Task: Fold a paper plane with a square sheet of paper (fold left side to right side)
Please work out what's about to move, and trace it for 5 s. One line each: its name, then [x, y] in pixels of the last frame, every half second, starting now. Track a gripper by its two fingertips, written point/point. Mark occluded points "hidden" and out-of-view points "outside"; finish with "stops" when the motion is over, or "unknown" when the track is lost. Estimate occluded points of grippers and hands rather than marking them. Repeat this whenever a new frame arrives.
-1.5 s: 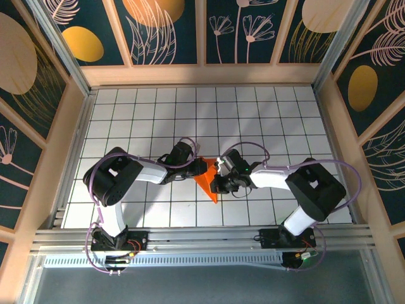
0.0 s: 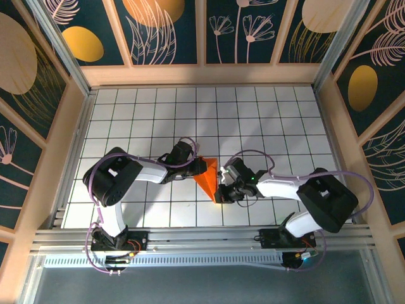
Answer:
orange folded paper: [207, 177] [206, 176] [206, 176] [206, 172] [210, 156] [209, 146] [202, 150] [198, 154] [198, 153] [200, 151] [196, 148]
robot's left gripper: [206, 166]/[206, 166] [204, 158]/[209, 156] [180, 159]/[189, 157] [171, 165]/[181, 162] [170, 162]/[181, 158] [178, 149]/[184, 151] [194, 146]/[197, 150] [198, 146]/[199, 149] [198, 147]/[198, 148] [197, 145]/[197, 145] [192, 143]/[192, 143]
robot's right gripper: [215, 200]/[215, 200] [219, 181]/[225, 180] [214, 174]/[223, 172] [209, 172]/[212, 171] [211, 162]/[211, 162] [220, 143]/[220, 143] [213, 151]/[213, 151] [211, 152]/[211, 152] [210, 151]/[210, 151] [214, 147]/[216, 142] [222, 153]/[232, 147]

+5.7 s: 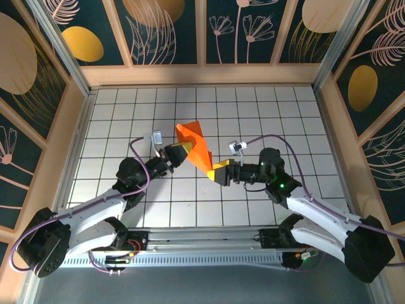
orange folded paper: [196, 146] [198, 150] [201, 147] [203, 145] [206, 144] [209, 150] [213, 156] [215, 157] [215, 157] [212, 158] [205, 161]
robot's left gripper: [191, 143]/[191, 143] [194, 145]/[194, 145] [195, 145]/[195, 145] [185, 143]/[188, 144] [156, 154]/[165, 151] [139, 166]/[151, 159] [137, 167]/[150, 160] [154, 166]/[166, 159] [186, 157]/[197, 151] [203, 151]/[212, 146] [205, 149]/[205, 149]
robot's right gripper: [208, 172]/[213, 165] [206, 162]/[208, 155] [206, 156]/[207, 154] [209, 149]/[209, 149] [211, 144]/[211, 144] [214, 150]/[215, 149] [206, 165]/[213, 161] [208, 150]/[228, 145] [238, 143]/[257, 148] [242, 141]/[260, 147] [246, 146]/[262, 150]

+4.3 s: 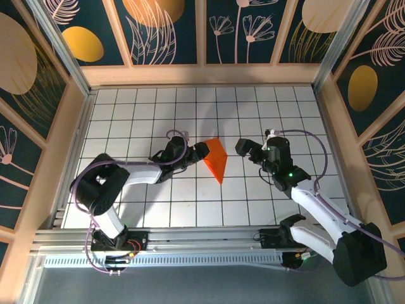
orange folded paper: [215, 157] [208, 160] [201, 163] [196, 167] [196, 170] [198, 172] [203, 171] [208, 171] stops
robot's left gripper: [197, 153]/[207, 147] [208, 148]/[209, 147] [193, 151]/[193, 151] [188, 155]/[188, 155] [189, 159]/[189, 159] [190, 161]/[190, 161] [183, 164]/[190, 165] [184, 165]/[192, 167] [203, 176]/[212, 181] [209, 181]/[220, 188] [207, 180]/[217, 187]
robot's right gripper: [240, 142]/[258, 147] [247, 144]/[264, 150] [234, 150]/[247, 149] [210, 169]/[216, 161] [203, 166]/[205, 160] [203, 160]/[205, 157] [207, 158]/[207, 158] [215, 156]/[215, 156] stops

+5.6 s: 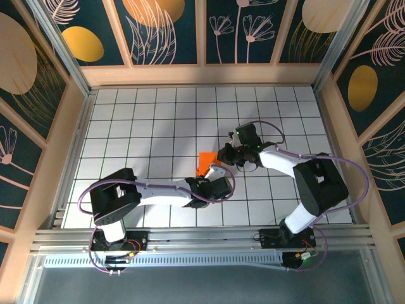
orange folded paper: [209, 172] [209, 172] [211, 172] [213, 172] [220, 173] [227, 173] stops
robot's left gripper: [206, 180]/[214, 184] [206, 180]/[212, 184] [206, 183]/[208, 184] [207, 185]/[207, 185] [214, 187]/[214, 187] [220, 187]/[221, 187] [224, 187]/[224, 187] [224, 186]/[225, 186] [226, 184]/[226, 184] stops
robot's right gripper: [217, 157]/[217, 157] [217, 157]/[217, 157] [217, 157]/[217, 158] [222, 154]/[225, 155] [235, 152]/[241, 155] [242, 159]/[250, 162] [242, 164]/[249, 167] [237, 166]/[243, 168] [231, 166]/[236, 168] [229, 166]/[234, 167] [228, 167]/[233, 168]

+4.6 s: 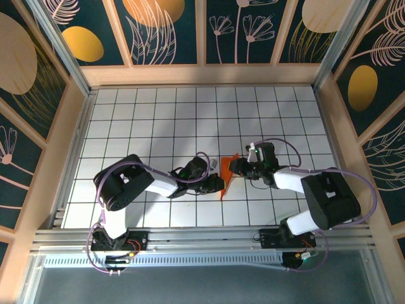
robot's left gripper: [226, 185]/[226, 185] [226, 186]/[230, 185] [219, 180]/[225, 178] [219, 175]/[225, 174] [223, 174]/[223, 174] stops

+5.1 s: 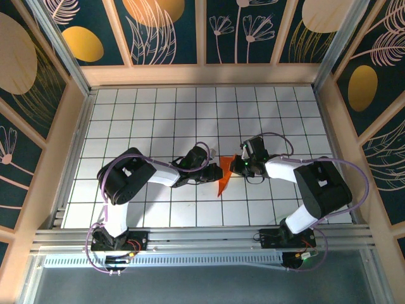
robot's left gripper: [224, 175]/[224, 175] [218, 169]/[222, 168] [223, 173]/[223, 173] [225, 181]/[226, 181] [227, 187]/[227, 187] [224, 184]/[227, 183] [218, 185]/[223, 184] [223, 184]/[223, 184] [220, 186]/[221, 186] [217, 189]/[217, 189] [217, 189]/[217, 189]
robot's right gripper: [231, 167]/[231, 167] [231, 167]/[231, 167] [231, 167]/[231, 167] [231, 167]/[231, 167] [231, 167]/[231, 167] [230, 167]/[231, 168] [230, 167]/[231, 167] [230, 168]/[231, 168] [232, 159]/[235, 160] [230, 164]/[232, 165] [229, 165]/[231, 165]

